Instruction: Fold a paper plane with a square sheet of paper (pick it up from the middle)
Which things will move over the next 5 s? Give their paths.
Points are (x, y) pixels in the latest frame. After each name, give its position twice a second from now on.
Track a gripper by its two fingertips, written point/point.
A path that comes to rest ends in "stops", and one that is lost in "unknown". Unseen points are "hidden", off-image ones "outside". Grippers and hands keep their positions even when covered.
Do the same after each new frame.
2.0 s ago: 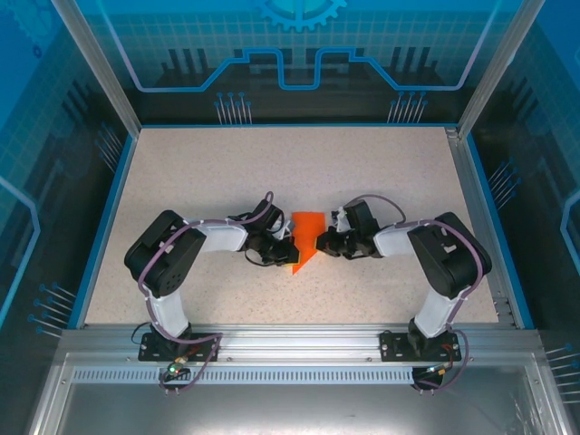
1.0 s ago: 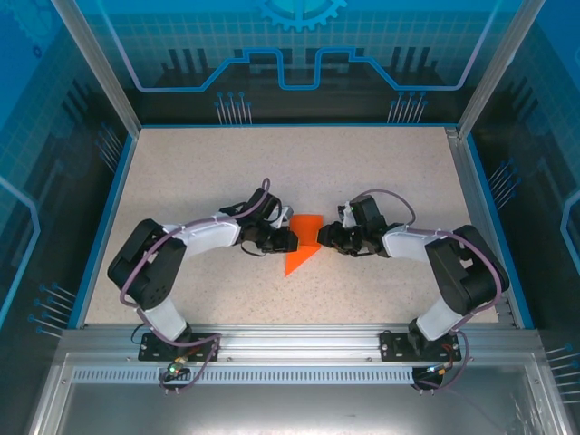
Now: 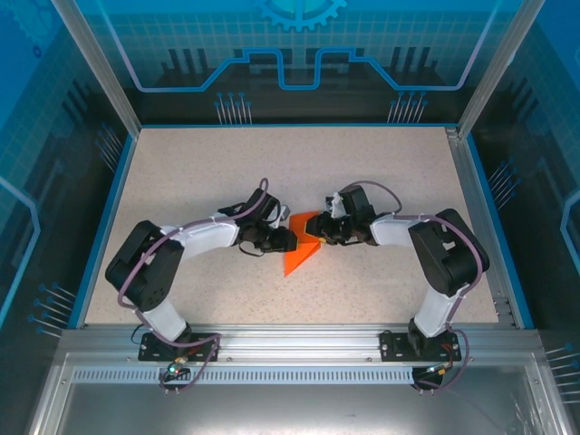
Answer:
robot's left gripper: (285, 248)/(294, 248) (287, 255)/(301, 258) (277, 261)/(293, 264) (287, 253)/(304, 257) (288, 256)/(306, 260) (288, 258)/(304, 263) (289, 259)/(302, 263) (288, 259)/(302, 263) (291, 259)/(299, 263) (293, 259)/(297, 261) (299, 257)/(301, 257)
robot's right gripper: (305, 231)/(312, 235) (306, 229)/(313, 233) (304, 227)/(310, 231) (306, 226)/(312, 230) (306, 226)/(311, 229) (306, 226)/(311, 228) (305, 225)/(310, 228) (306, 225)/(310, 228) (306, 225)/(310, 228) (307, 226)/(313, 229) (322, 223)/(330, 226)

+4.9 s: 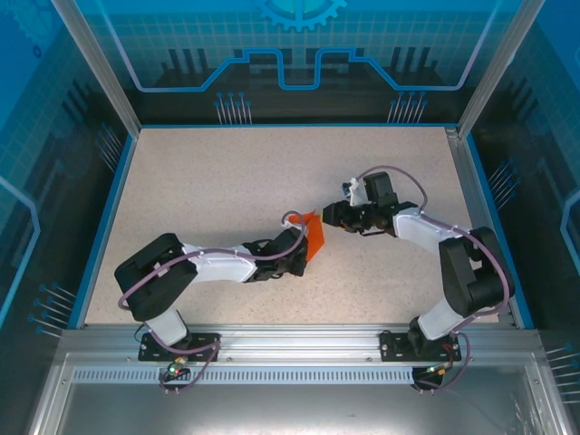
robot's right gripper: (321, 219)/(329, 222) (315, 230)/(320, 232) (303, 240)/(305, 241) (298, 236)/(300, 237) (296, 239)/(298, 240) stops

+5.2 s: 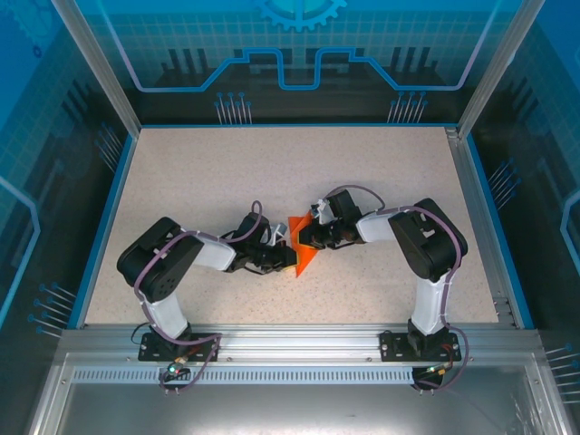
robot's left gripper: (297, 264)/(299, 264) (297, 265)/(299, 264) (297, 267)/(297, 267) (294, 271)/(296, 271) (297, 272)/(297, 272) (297, 274)/(298, 273) (298, 276)/(299, 276) (291, 281)/(296, 280) (302, 261)/(306, 259) (303, 262)/(307, 260) (304, 269)/(307, 267)

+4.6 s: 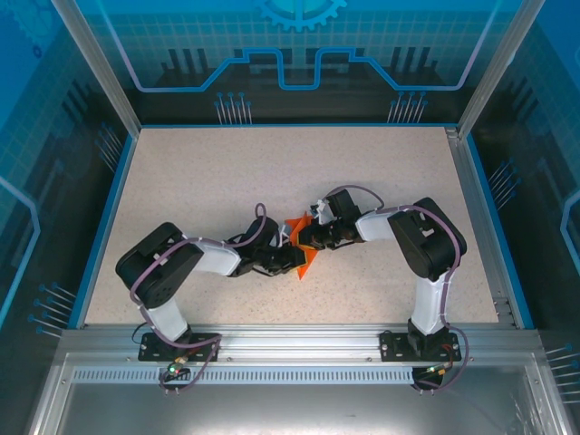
robot's left gripper: (303, 264)/(307, 262) (304, 270)/(307, 269) (302, 278)/(305, 277) (281, 269)/(286, 267) (285, 263)/(290, 260) (296, 255)/(298, 254) (296, 256)/(296, 256) (293, 259)/(293, 259) stops
robot's right gripper: (298, 243)/(299, 244) (297, 243)/(299, 244) (297, 244)/(299, 244) (297, 243)/(299, 244) (292, 243)/(294, 244) (292, 243)/(294, 244) (292, 243)/(294, 244) (291, 243)/(294, 244) (298, 229)/(298, 229) (296, 243)/(296, 243) (300, 233)/(300, 233)

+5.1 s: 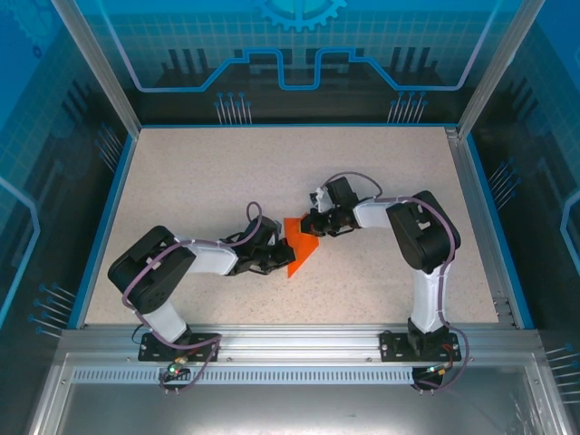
robot's right gripper: (301, 231)/(301, 231) (310, 213)/(310, 213) (309, 208)/(309, 208) (299, 240)/(299, 240) (315, 210)/(315, 210) (300, 213)/(300, 213) (298, 237)/(298, 237) stops

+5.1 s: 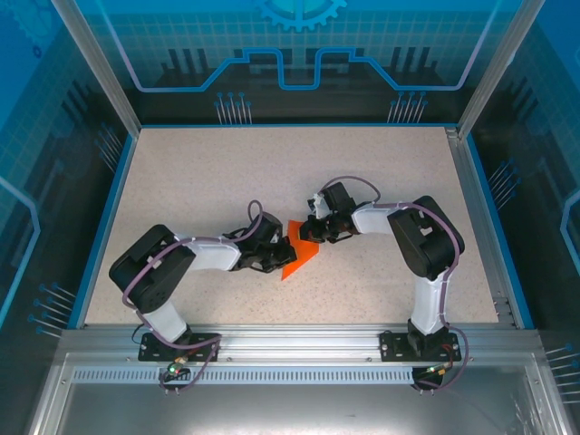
robot's left gripper: (295, 259)/(295, 259) (293, 262)/(293, 262) (293, 264)/(293, 264) (286, 277)/(288, 276) (285, 280)/(286, 279) (277, 288)/(278, 288) (275, 272)/(278, 271) (293, 261)/(294, 261) stops
robot's right gripper: (300, 238)/(300, 238) (292, 242)/(292, 242) (296, 245)/(296, 245) (296, 245)/(296, 245) (296, 245)/(296, 245) (296, 245)/(296, 245) (296, 245)/(296, 245) (296, 245)/(296, 245) (296, 243)/(296, 243) (297, 245)/(297, 245) (310, 228)/(310, 228)

